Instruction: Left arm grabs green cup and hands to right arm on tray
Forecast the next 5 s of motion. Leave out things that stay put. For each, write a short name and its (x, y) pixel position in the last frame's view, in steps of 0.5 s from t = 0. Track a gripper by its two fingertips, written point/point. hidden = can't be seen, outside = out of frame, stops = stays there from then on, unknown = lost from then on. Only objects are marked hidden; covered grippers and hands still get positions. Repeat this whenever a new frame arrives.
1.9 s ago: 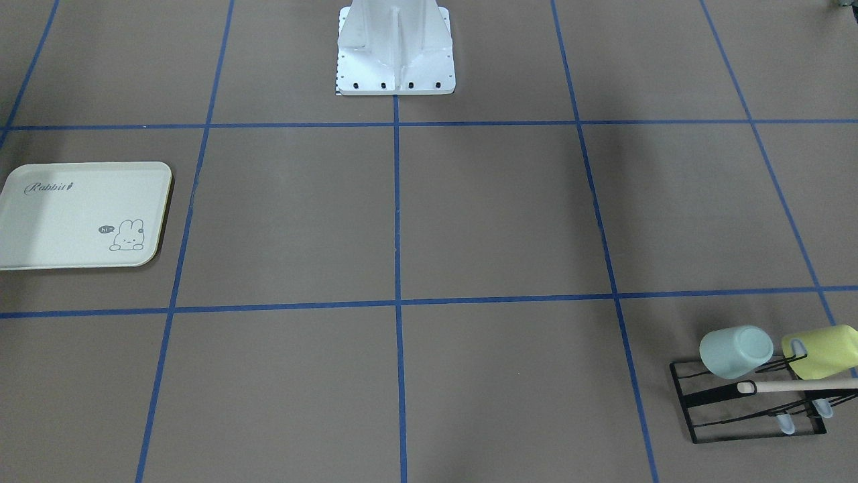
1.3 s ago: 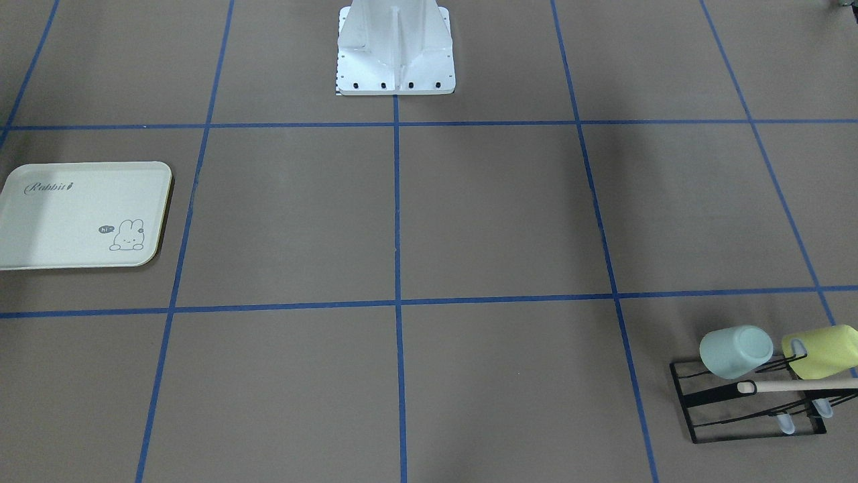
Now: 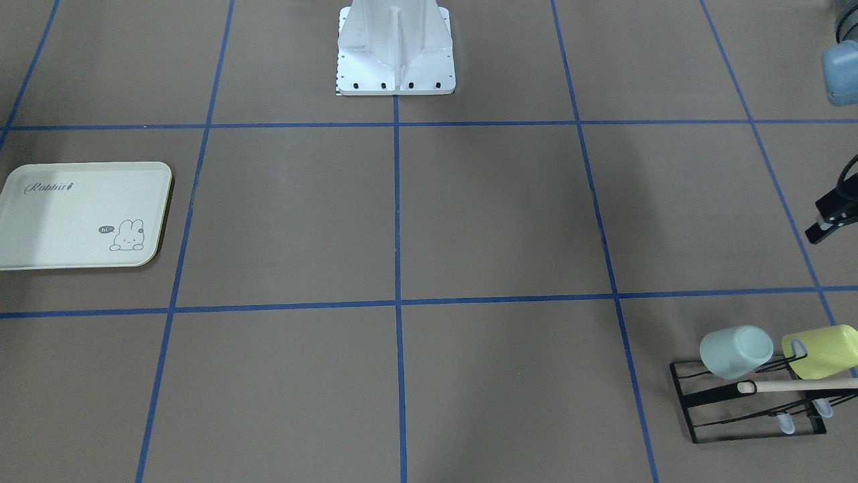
pale green cup: (736, 352) (736, 352) (736, 352) (736, 352) (743, 349) (755, 344) (768, 340) (728, 319) (657, 289) (573, 245) (460, 172)
robot's left gripper: outside/(811, 240) (838, 296)/(779, 297) (798, 311)/(743, 319) (777, 328)/(722, 338) (771, 342)/(718, 352) (759, 350)/(721, 356) (776, 344)/(735, 349) (821, 304)/(773, 310) (748, 281)/(707, 291) (585, 245)/(559, 251) (447, 160)/(431, 165)
robot's right gripper: outside outside outside outside outside outside outside outside outside (150, 249)/(119, 269) (268, 172)/(259, 202)

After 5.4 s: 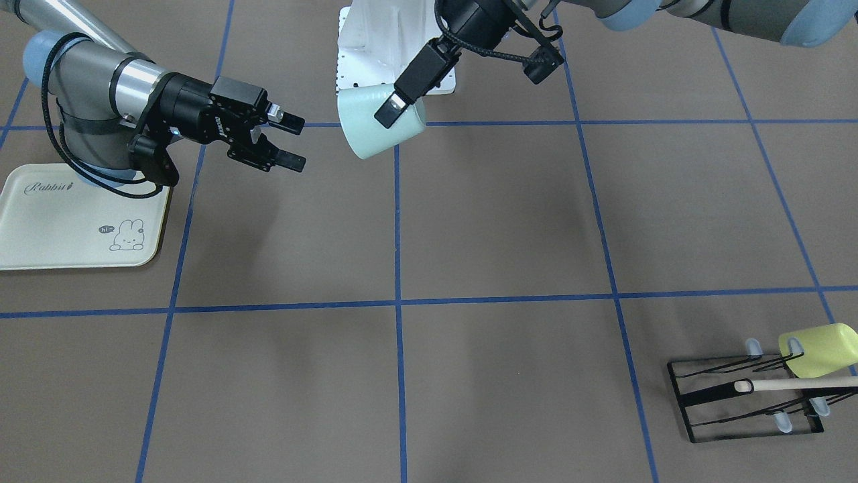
pale green cup: (379, 119) (365, 105) (352, 93) (344, 89) (336, 85) (334, 83) (334, 83) (334, 83) (336, 83) (339, 92) (342, 106)
robot's left gripper: (393, 115)/(381, 123) (372, 92)/(364, 104) (363, 87)/(355, 98) (353, 80)/(343, 91) (349, 76)/(338, 88) (349, 77)/(339, 88) (349, 76)/(339, 88) (349, 76)/(338, 88) (350, 77)/(339, 89) (357, 74)/(342, 89) (360, 76)/(343, 89)
robot's right gripper: (303, 129)/(303, 165) (311, 99)/(318, 141) (326, 92)/(332, 135) (326, 96)/(333, 138) (330, 100)/(336, 138) (338, 111)/(341, 130) (338, 107)/(341, 127) (337, 106)/(340, 126) (336, 108)/(339, 124) (337, 117)/(337, 119) (335, 120)/(335, 121)

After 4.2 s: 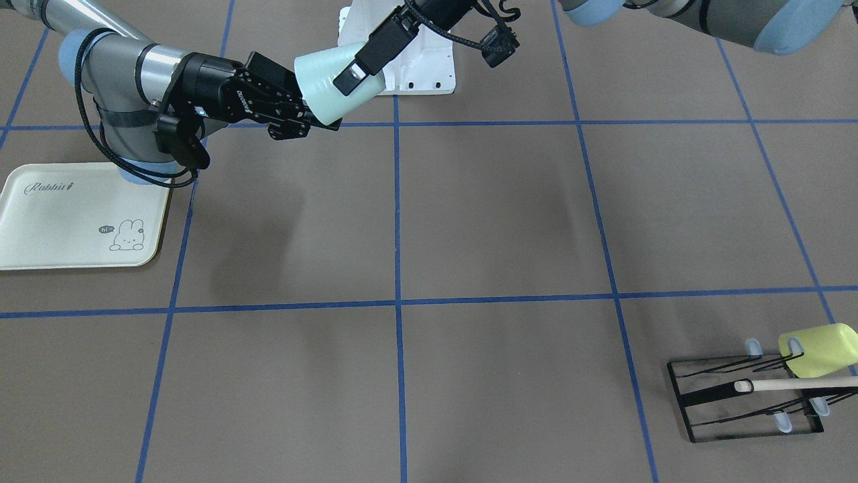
pale green cup: (337, 83) (340, 98) (343, 112) (303, 174) (224, 229) (141, 277) (58, 325) (42, 287) (32, 242) (31, 209) (47, 205)
robot's left gripper: (351, 78)/(340, 90) (358, 75)/(342, 89) (361, 77)/(343, 89) (362, 77)/(344, 87) (381, 96)/(350, 98) (484, 155)/(435, 154) (613, 208)/(556, 214) (697, 222)/(630, 229) (759, 221)/(692, 229) (781, 222)/(712, 230) (786, 224)/(717, 232)
robot's right gripper: (336, 110)/(339, 123) (337, 118)/(337, 119) (330, 130)/(331, 131) (281, 200)/(282, 201) (205, 288)/(205, 289) (94, 347)/(93, 348) (19, 348)/(17, 348) outside outside outside (13, 214)/(11, 214)

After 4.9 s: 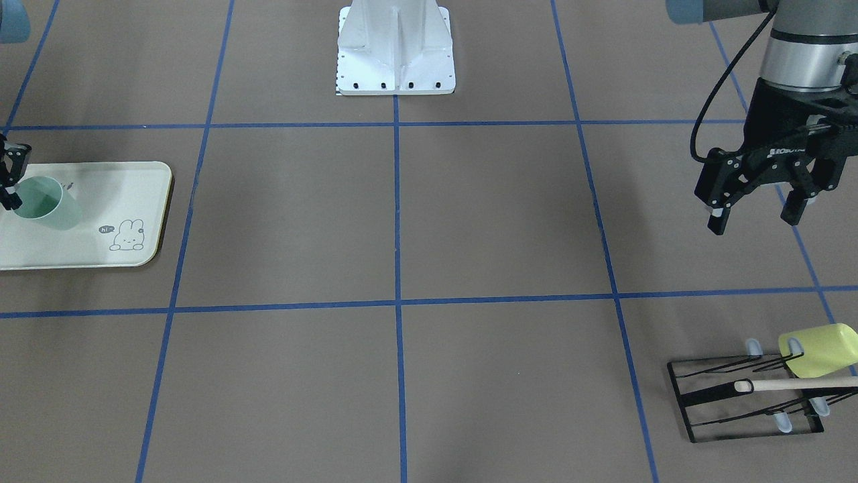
robot's left gripper: (786, 224)/(717, 232) (788, 225)/(720, 234) (792, 226)/(724, 235) (853, 231)/(780, 239) outside outside outside outside outside stops
robot's right gripper: (12, 214)/(10, 214) (24, 213)/(11, 216) (39, 190)/outside outside outside outside outside outside outside stops

